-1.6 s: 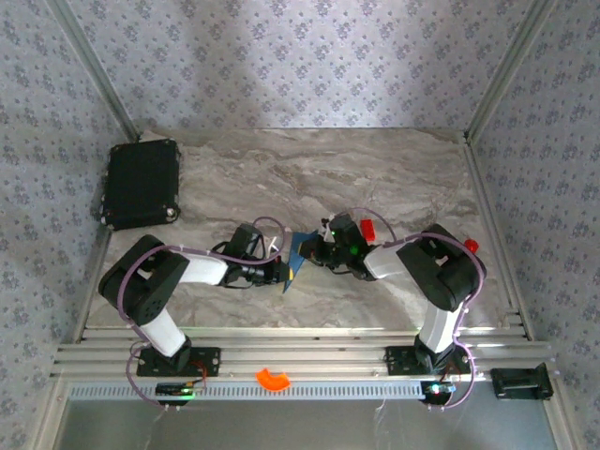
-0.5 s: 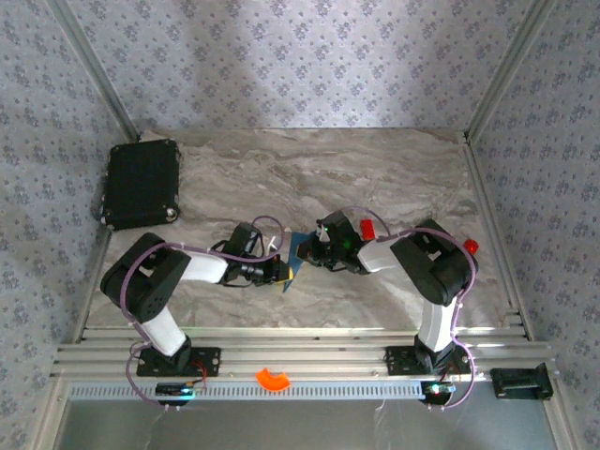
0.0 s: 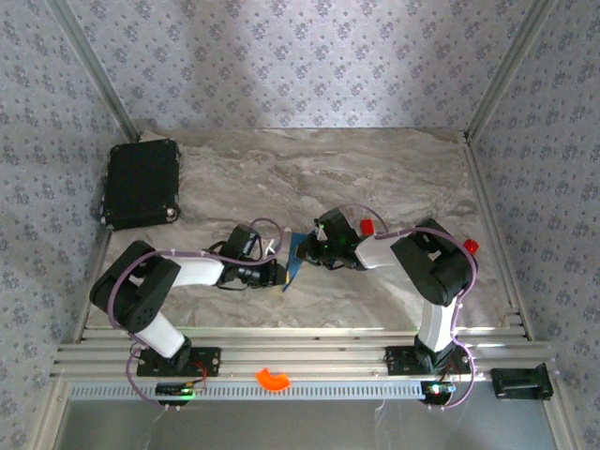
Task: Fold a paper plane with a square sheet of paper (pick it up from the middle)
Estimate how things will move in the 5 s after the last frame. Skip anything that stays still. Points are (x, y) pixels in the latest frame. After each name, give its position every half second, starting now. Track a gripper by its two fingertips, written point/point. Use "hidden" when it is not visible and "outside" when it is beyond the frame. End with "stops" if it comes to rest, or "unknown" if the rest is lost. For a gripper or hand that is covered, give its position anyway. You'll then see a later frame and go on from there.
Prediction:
robot's left gripper: (286, 281)/(288, 280) (282, 285)/(286, 285) (289, 266)/(290, 266) (299, 270)/(300, 270) (299, 269)/(299, 269) (293, 279)/(294, 279) (281, 290)/(282, 290) (282, 284)/(283, 284) (294, 263)/(294, 263) (288, 273)/(288, 273) (285, 276)/(285, 276)

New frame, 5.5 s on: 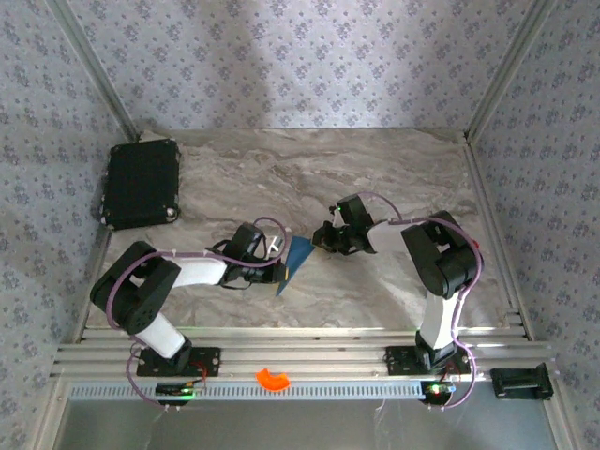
robot's left gripper: (285, 276)/(285, 276) (285, 276)/(285, 276) (282, 279)/(282, 279) (291, 264)/(291, 264) (295, 275)/(295, 275) (279, 293)/(281, 293) (269, 303)/(271, 303) (261, 301)/(263, 301) (278, 259)/(279, 258) (292, 269)/(292, 269) (292, 269)/(292, 269)
robot's right gripper: (314, 242)/(315, 242) (321, 230)/(322, 231) (306, 246)/(307, 247) stops

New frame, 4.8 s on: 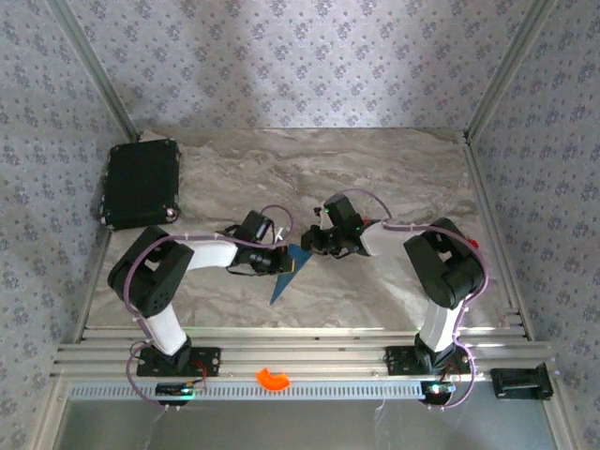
blue folded paper: (291, 267) (292, 267) (291, 269) (291, 269) (291, 269) (291, 269) (291, 262) (277, 260) (272, 263) stops
robot's left gripper: (292, 269)/(292, 269) (293, 269)/(293, 269) (275, 246)/(281, 244) (275, 264)/(280, 262) (280, 264)/(283, 262) (285, 263)/(288, 262) (286, 257)/(287, 257) (271, 254)/(272, 254) (267, 258)/(268, 258) (266, 262)/(270, 261) (262, 267)/(273, 266)
robot's right gripper: (301, 246)/(303, 246) (323, 238)/(324, 238) (307, 255)/(314, 257) (303, 259)/(310, 261) (304, 262)/(310, 264) (305, 263)/(310, 264) (304, 258)/(312, 262) (283, 250)/(295, 255) (278, 258)/(290, 263) (283, 260)/(285, 261) (284, 260)/(286, 261)

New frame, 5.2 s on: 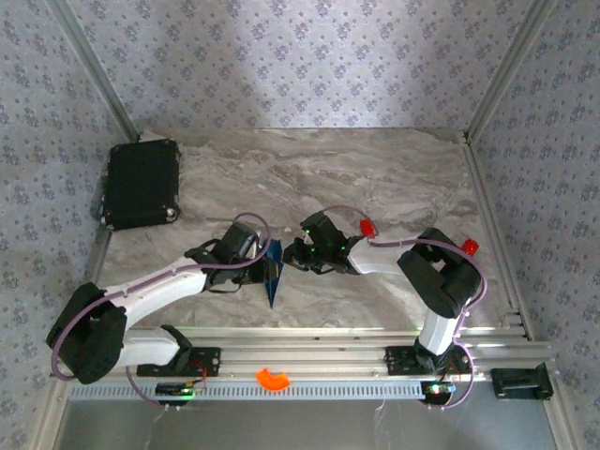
blue folded paper: (272, 267) (272, 267) (272, 267) (272, 267) (273, 266) (274, 265) (277, 262) (280, 256) stops
robot's left gripper: (262, 273)/(273, 271) (264, 276)/(274, 274) (265, 279)/(277, 277) (268, 279)/(274, 279) (268, 279)/(274, 279) (270, 279)/(275, 279) (271, 281)/(274, 281) (277, 268)/(279, 268) (274, 266)/(277, 266) stops
robot's right gripper: (284, 259)/(285, 260) (283, 259)/(285, 260) (283, 260)/(285, 261) (285, 260)/(286, 261) (285, 261)/(287, 261) (287, 261)/(289, 262) (286, 260)/(289, 262) (302, 252)/(311, 257) (318, 253)/(328, 260) stops

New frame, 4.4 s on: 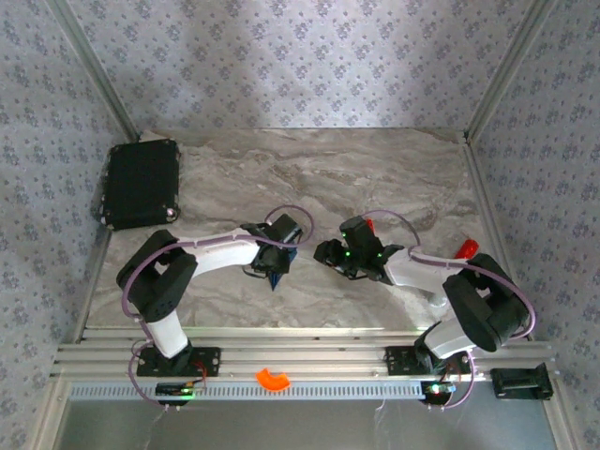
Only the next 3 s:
robot's left gripper: (272, 266)/(277, 266) (271, 266)/(283, 266) (268, 262)/(283, 261) (243, 250)/(264, 245) (156, 242)/(188, 226) (144, 238)/(177, 225) (162, 227)/(194, 221)
robot's right gripper: (317, 255)/(328, 261) (317, 255)/(327, 262) (337, 244)/(351, 250) (390, 230)/(414, 239) (405, 221)/(430, 225) (397, 220)/(427, 220) (400, 215)/(432, 216)

